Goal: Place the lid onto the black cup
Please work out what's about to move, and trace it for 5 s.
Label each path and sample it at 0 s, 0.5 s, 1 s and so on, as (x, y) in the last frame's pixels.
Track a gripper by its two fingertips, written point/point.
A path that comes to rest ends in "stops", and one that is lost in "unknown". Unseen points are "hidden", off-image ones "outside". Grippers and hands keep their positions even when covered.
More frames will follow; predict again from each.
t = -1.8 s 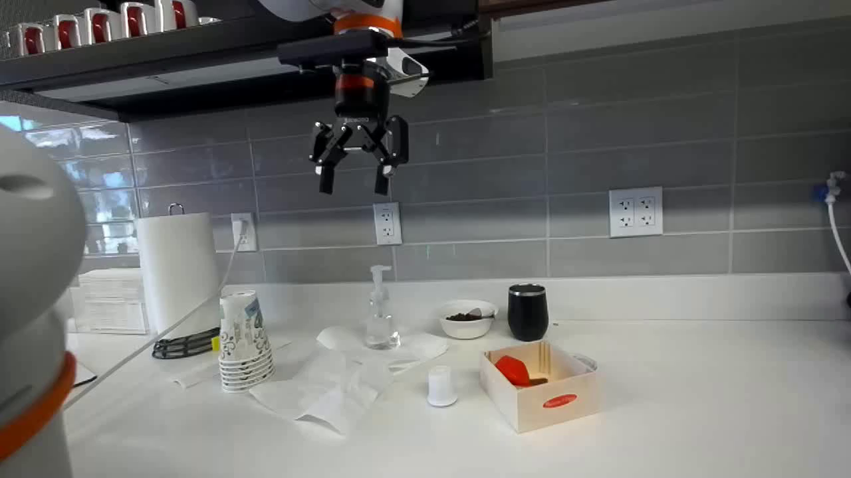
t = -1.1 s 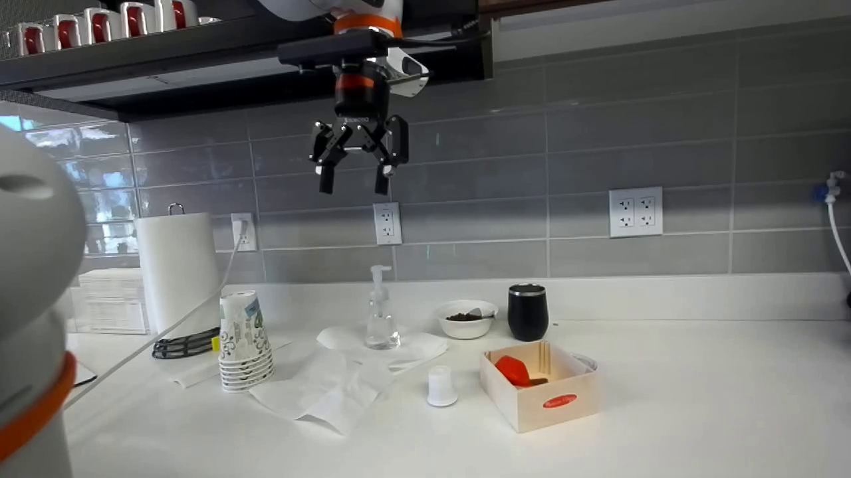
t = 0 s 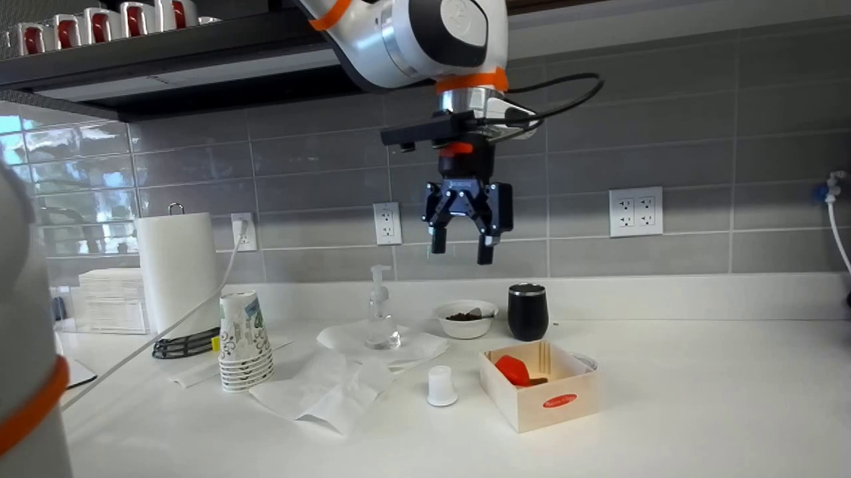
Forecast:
gripper: (485, 264)/(441, 255) (562, 285)/(518, 272) (588, 303)/(547, 289) (606, 346)/(565, 327) (610, 375)/(571, 352) (602, 363)/(566, 340) (581, 361)/(549, 338) (574, 343)/(545, 323) (574, 331)/(545, 313) (571, 350)/(542, 330) (580, 363)/(550, 342)

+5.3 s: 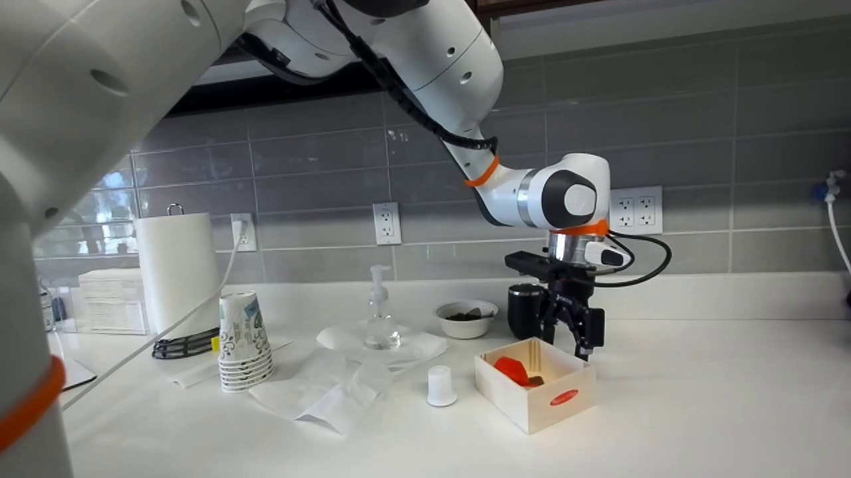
gripper: (579, 367)/(548, 347) (582, 371)/(550, 351) (579, 375)/(562, 364) (578, 365)/(568, 359) (590, 355)/(561, 339) (583, 360)/(550, 341) (586, 364)/(553, 345) (584, 367)/(552, 348) (583, 370)/(551, 350) (577, 367)/(561, 358) (581, 360)/(567, 351)

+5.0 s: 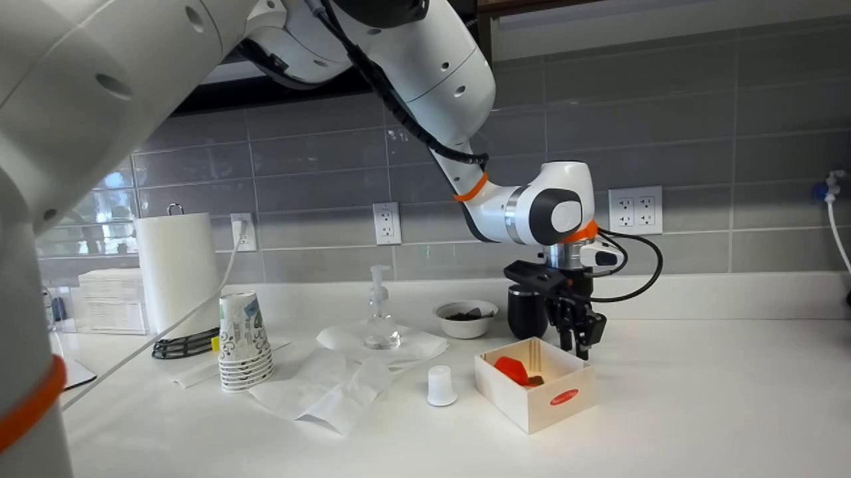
clear plastic lid: (565, 356) (565, 356) (565, 356) (565, 354) (565, 353) (565, 351) (565, 345) (562, 326) (556, 299) (548, 284) (540, 282)
gripper: (581, 360)/(567, 351) (591, 360)/(559, 341) (581, 357)/(550, 338) (580, 355)/(549, 336) (583, 371)/(552, 351) (583, 369)/(553, 351) (582, 367)/(553, 348) (582, 340)/(553, 324) (579, 312)/(550, 298) (566, 291)/(538, 279) (558, 287)/(530, 275)

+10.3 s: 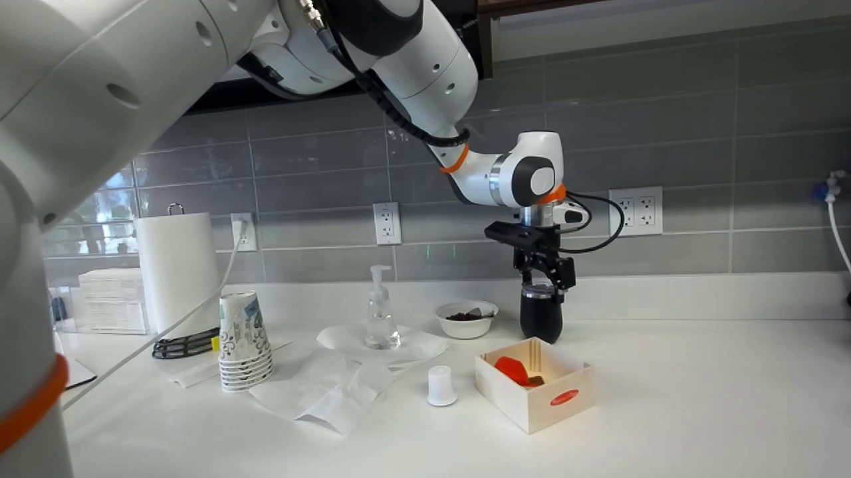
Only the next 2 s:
gripper: (559, 303)/(529, 289) (559, 302)/(529, 289) (556, 288)/(527, 276) (546, 282)/(517, 270) (527, 294)/(494, 282)

